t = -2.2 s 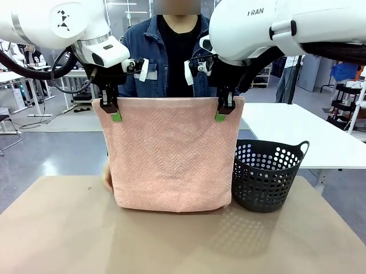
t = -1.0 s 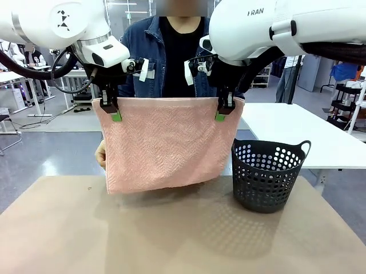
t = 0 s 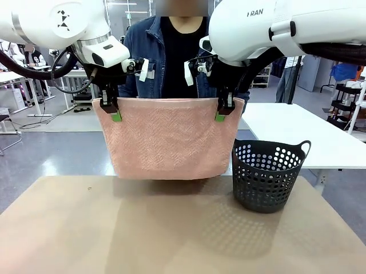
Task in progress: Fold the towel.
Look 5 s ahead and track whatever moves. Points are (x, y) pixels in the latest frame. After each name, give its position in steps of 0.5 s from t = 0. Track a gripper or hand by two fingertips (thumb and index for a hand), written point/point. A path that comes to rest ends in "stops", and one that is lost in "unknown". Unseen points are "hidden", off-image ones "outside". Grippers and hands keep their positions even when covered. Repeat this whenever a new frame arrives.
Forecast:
pink towel: (169, 138) (169, 130) (169, 122) (170, 132) (170, 133) (170, 134) (170, 133) (170, 130) (170, 127) (164, 135) (158, 165)
hand on the left: outside outside (107, 84)/(102, 91) (104, 96)/(102, 103) (99, 100)/(104, 107) (100, 102)/(106, 112) (100, 101)/(106, 111) (101, 98)/(104, 107) (101, 99)/(109, 111) (104, 116)/(109, 127) (106, 152)/(102, 160)
hand on the right: outside (234, 94)/(236, 102) (229, 88)/(234, 96) (236, 95)/(243, 102) (237, 99)/(235, 107) (237, 100)/(234, 109) (237, 99)/(234, 109) (235, 97)/(233, 108) (231, 95)/(228, 107) (218, 112)/(216, 121) (210, 147)/(214, 158)
robot's left gripper: (118, 120)/(119, 119) (118, 120)/(119, 119) (118, 120)/(119, 119) (119, 120)/(119, 119) (119, 120)/(119, 119) (119, 120)/(119, 119) (118, 121)/(119, 118) (116, 121)/(118, 107) (98, 85)/(91, 68) (26, 62)/(7, 50) outside
robot's right gripper: (218, 120)/(219, 121) (218, 120)/(219, 121) (218, 120)/(219, 121) (218, 120)/(219, 121) (218, 120)/(218, 121) (218, 120)/(218, 121) (218, 119)/(218, 121) (218, 106)/(221, 123) (244, 69)/(240, 87) (326, 53)/(307, 64) (351, 59)/(324, 66)

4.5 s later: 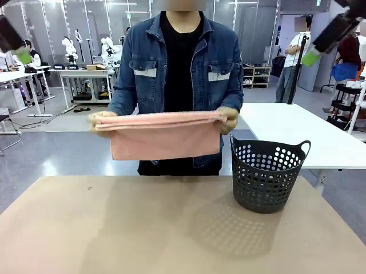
pink towel: (164, 135) (158, 165) (152, 195) (157, 200) (166, 199) (176, 197) (176, 197) (175, 216) (173, 230) stops
hand on the left: (104, 116)/(109, 127) (106, 152)/(102, 160) (109, 188)/(96, 193) (136, 189)/(120, 195) (165, 185)/(155, 194) (194, 180)/(190, 194) (169, 176)/(162, 187) (154, 186)/(147, 196) outside outside (130, 176)/(125, 185)
hand on the right: (218, 112)/(216, 121) (210, 147)/(214, 158) (201, 183)/(212, 194) (198, 187)/(207, 194) (198, 186)/(205, 192) (198, 186)/(202, 191) (190, 175)/(200, 185) (187, 187)/(201, 195) (195, 190)/(203, 195) (206, 176)/(205, 178) (215, 167)/(212, 168)
robot's left gripper: (26, 62)/(7, 50) outside outside outside outside outside outside outside outside outside outside
robot's right gripper: (326, 53)/(307, 64) (351, 59)/(324, 66) stops

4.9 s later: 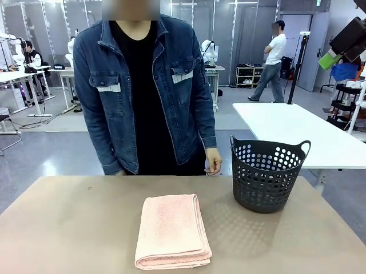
black perforated basket: (266, 176) (262, 170) (252, 157) (273, 123) (272, 107) (279, 109) (285, 110) stops
hand on the left: (125, 176)/(121, 185) (148, 175)/(144, 183) (175, 174)/(171, 180) (207, 174)/(204, 180) (230, 174)/(226, 180) (239, 165)/(231, 170) (239, 154)/(230, 159) (240, 152)/(231, 157) (241, 154)/(231, 160) (242, 158)/(231, 164) (241, 162)/(231, 167)
hand on the right: (211, 171)/(206, 171) (233, 154)/(233, 156) (247, 133)/(252, 136) (251, 109)/(254, 114) (252, 98)/(253, 104) (261, 96)/(261, 103) (265, 101)/(265, 108) outside outside outside outside
robot's left gripper: outside (26, 112)/(1, 110) (77, 171)/(54, 174) (104, 196)/(82, 206) (121, 206)/(100, 217) (120, 205)/(99, 217) (133, 208)/(114, 219) (142, 216)/(125, 229) (152, 217)/(138, 232) (158, 223)/(154, 227) (156, 226)/(156, 226)

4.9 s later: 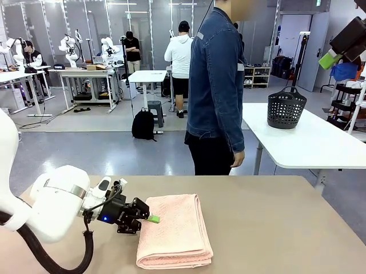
pink towel: (174, 232) (173, 231) (172, 231) (152, 229) (122, 226) (71, 221) (44, 220) (40, 220) stops
hand on the left: (242, 162)/(232, 167) (238, 164)/(228, 169) (235, 166)/(224, 171) (234, 157)/(224, 162) (234, 147)/(225, 153) (236, 148)/(226, 153) (239, 150)/(229, 156) (241, 152)/(230, 158) stops
robot's left gripper: (158, 223)/(153, 229) (156, 223)/(154, 226) (155, 224)/(153, 226) (153, 223)/(151, 226) (105, 212)/(103, 215) (54, 208)/(52, 210) (27, 210)/(25, 212) (28, 202)/(14, 213) (24, 199)/(9, 208) (23, 201)/(7, 210) (23, 201)/(7, 210)

